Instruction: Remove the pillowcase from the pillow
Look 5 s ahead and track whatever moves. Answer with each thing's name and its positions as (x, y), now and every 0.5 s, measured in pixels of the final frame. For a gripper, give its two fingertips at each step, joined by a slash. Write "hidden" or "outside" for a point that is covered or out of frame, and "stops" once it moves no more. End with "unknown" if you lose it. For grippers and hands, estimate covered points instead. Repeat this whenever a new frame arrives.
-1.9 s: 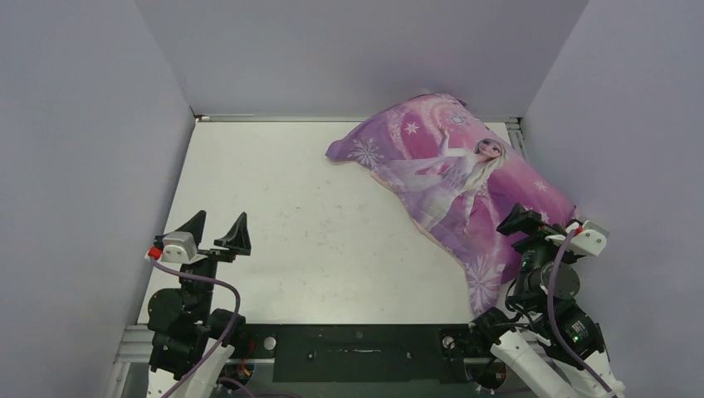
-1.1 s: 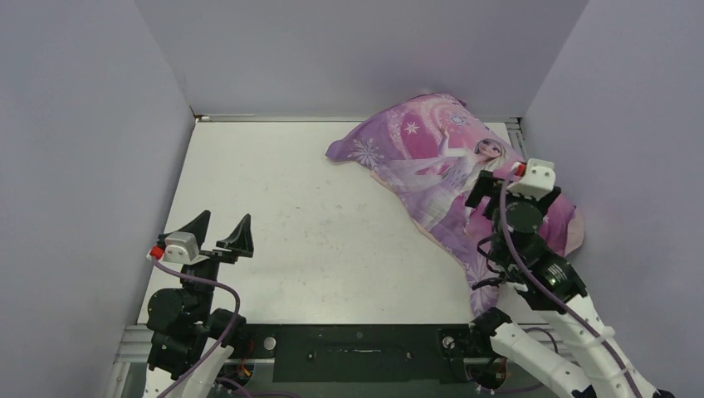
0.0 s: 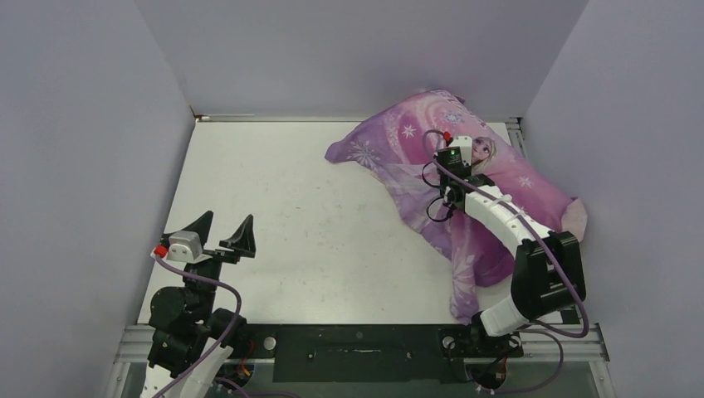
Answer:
pink and purple printed pillowcase: (461, 187) (421, 196) (371, 206) (358, 209) (359, 209) (359, 209) (355, 209) (351, 211) (373, 204) (385, 189) (377, 186)
robot's left gripper: (213, 210)/(250, 214) (213, 210)/(249, 214) (214, 210)/(250, 214) (226, 204)/(260, 210) (258, 196)/(288, 190) (267, 194)/(291, 183) (282, 200)/(305, 187) (300, 209)/(323, 196) (318, 208)/(341, 198) (347, 192)/(370, 184) (318, 217)/(341, 203)
robot's right gripper: (453, 187)/(457, 187) (401, 184)/(402, 184) (337, 208)/(338, 207) (327, 188)/(355, 183) (400, 167)/(423, 174) (411, 178)/(421, 190) (395, 181)/(400, 195) (390, 190)/(390, 191) (391, 168)/(391, 169) (376, 152)/(376, 152) (343, 183)/(344, 183)

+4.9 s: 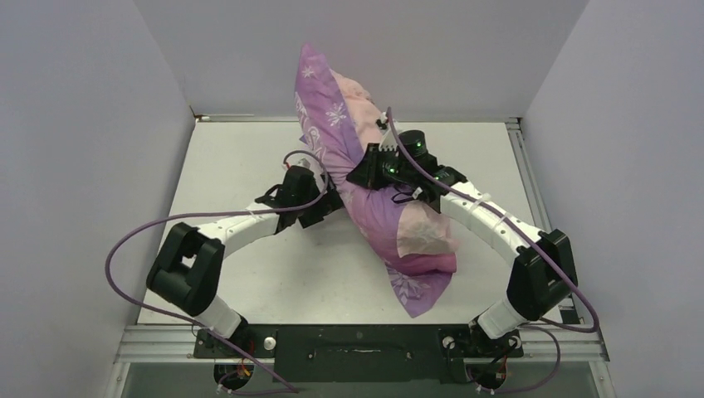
pink and purple printed pillowcase: (380, 185) (357, 198) (351, 209) (353, 217) (355, 217) (361, 204) (372, 184) stops
robot's left gripper: (325, 215)/(348, 203) (275, 215)/(296, 199) (231, 208)/(262, 198) (228, 200)/(261, 194) (240, 172)/(272, 168) (234, 188)/(269, 189) (229, 188)/(265, 188) (231, 188)/(266, 189) (231, 188)/(266, 189) (234, 189)/(268, 189) (245, 187)/(278, 189)
robot's right gripper: (347, 178)/(348, 178) (324, 207)/(327, 206) (314, 229)/(328, 223) (339, 221)/(366, 208) (363, 242)/(391, 226) (378, 231)/(407, 217) (430, 192)/(460, 196) (387, 180)/(419, 178) (313, 217)/(341, 201) (361, 243)/(389, 229) (391, 213)/(422, 211)

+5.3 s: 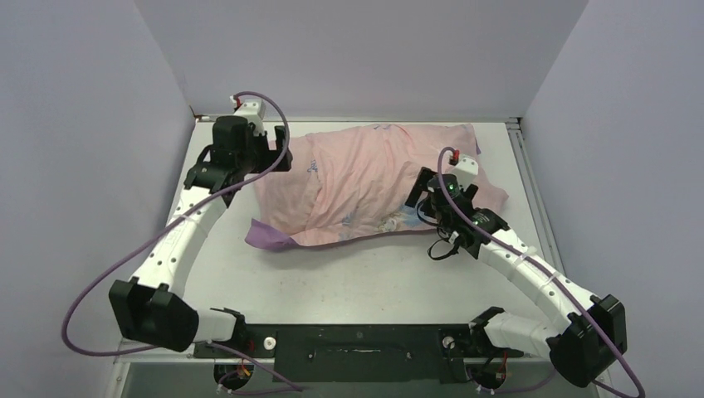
pink and purple printed pillowcase: (374, 184) (375, 185) (379, 195) (374, 204) (368, 204) (368, 204) (367, 208) (365, 214) (365, 214) (366, 212) (367, 206)
robot's left gripper: (259, 156)/(290, 156) (280, 157)/(307, 154) (307, 197)/(331, 196) (322, 242)/(348, 248) (302, 226)/(334, 232) (303, 222)/(335, 227) (301, 224)/(333, 228) (300, 224)/(331, 225) (296, 237)/(327, 237) (290, 238)/(320, 235) (284, 226)/(314, 223)
robot's right gripper: (412, 193)/(441, 203) (424, 197)/(448, 212) (419, 189)/(444, 201) (406, 175)/(433, 181) (375, 197)/(402, 186) (368, 212)/(376, 206) (362, 231)/(362, 231) (352, 258)/(357, 249) (348, 245)/(370, 220) (343, 232)/(368, 209) (373, 196)/(377, 194)

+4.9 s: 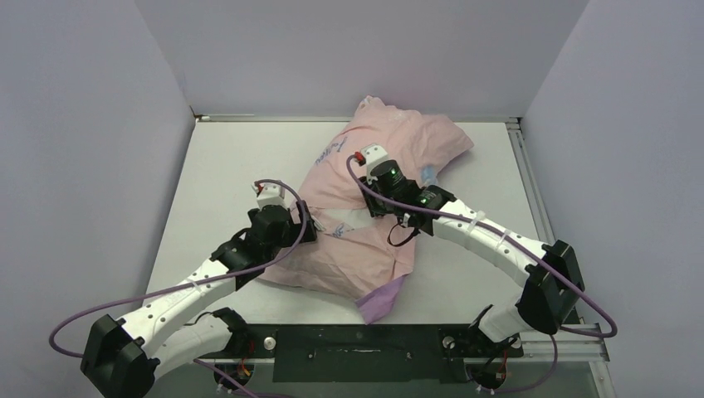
pink and purple printed pillowcase: (367, 206) (367, 206) (367, 206) (369, 206) (371, 207) (377, 203) (389, 198) (393, 197) (391, 198) stops
white pillow: (370, 203) (370, 203) (370, 203) (371, 203) (373, 203) (378, 200) (389, 194) stops
robot's left gripper: (283, 227)/(313, 223) (301, 216)/(330, 220) (347, 209)/(371, 227) (365, 251)/(378, 270) (354, 288)/(360, 296) (323, 247)/(329, 249) (303, 211)/(329, 215) (299, 191)/(323, 191) (281, 200)/(302, 198) (286, 216)/(293, 214) (292, 221)/(293, 221)
robot's right gripper: (368, 201)/(375, 197) (378, 192)/(379, 191) (381, 192)/(382, 192) (389, 190)/(390, 190) (392, 192)/(392, 192) (399, 199)/(400, 199) (400, 205)/(400, 204) (398, 206)/(398, 206) (400, 205)/(400, 205) (389, 205)/(401, 202) (315, 210)/(338, 194)

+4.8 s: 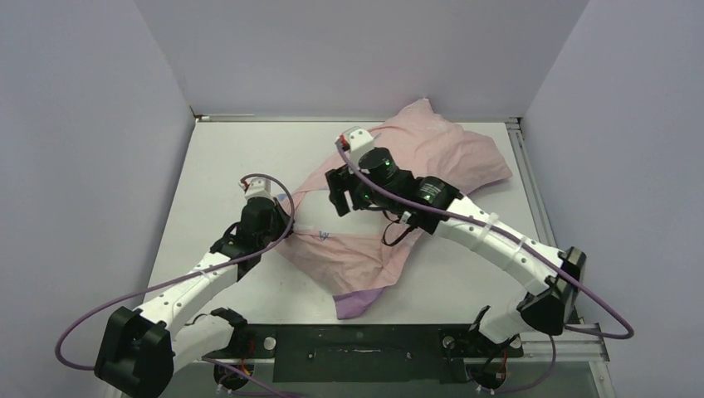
pink and purple printed pillowcase: (387, 201) (387, 201) (386, 201) (396, 206) (406, 210) (411, 213) (403, 215) (399, 215) (396, 216) (396, 217) (406, 221)
white pillow: (388, 194) (388, 194) (388, 194) (398, 196) (408, 199) (413, 201) (403, 201) (401, 202) (400, 203) (401, 203) (410, 208)
robot's left gripper: (291, 220)/(292, 220) (293, 223)/(293, 223) (292, 227)/(292, 227) (293, 227)/(293, 227) (298, 224)/(298, 224) (303, 225)/(303, 225) (287, 230)/(287, 230) (288, 234)/(288, 234) (295, 236)/(295, 236) stops
robot's right gripper: (331, 198)/(354, 185) (305, 220)/(331, 202) (306, 220)/(332, 204) (331, 208)/(332, 208) (362, 201)/(363, 200) (376, 205)/(377, 205) (394, 193)/(394, 193) (333, 200)/(346, 188) (285, 222)/(306, 201) (303, 228)/(323, 207) (326, 220)/(328, 218)

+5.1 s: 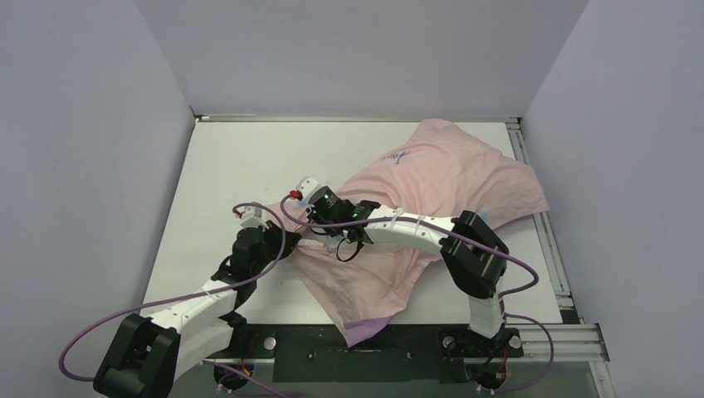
pink and purple printed pillowcase: (407, 222) (419, 230) (421, 231) (424, 232) (426, 231) (428, 228) (430, 226) (430, 225) (430, 227) stops
white pillow: (411, 209) (424, 217) (424, 217) (424, 218) (424, 217) (425, 214) (427, 211) (427, 211) (426, 214) stops
robot's left gripper: (298, 234)/(298, 234) (302, 228)/(302, 228) (302, 221)/(302, 221) (307, 223)/(307, 223) (319, 228)/(319, 228) (308, 226)/(320, 228) (330, 221)/(347, 230) (353, 234)/(369, 249) (355, 270)/(364, 281) (353, 282)/(356, 286) (357, 286)/(360, 288)
robot's right gripper: (327, 222)/(329, 220) (331, 229)/(333, 227) (330, 234)/(331, 232) (341, 219)/(342, 217) (343, 195)/(345, 194) (336, 192)/(341, 190) (347, 196)/(367, 186) (360, 213)/(387, 201) (353, 229)/(381, 214) (357, 252)/(384, 236) (364, 247)/(370, 243)

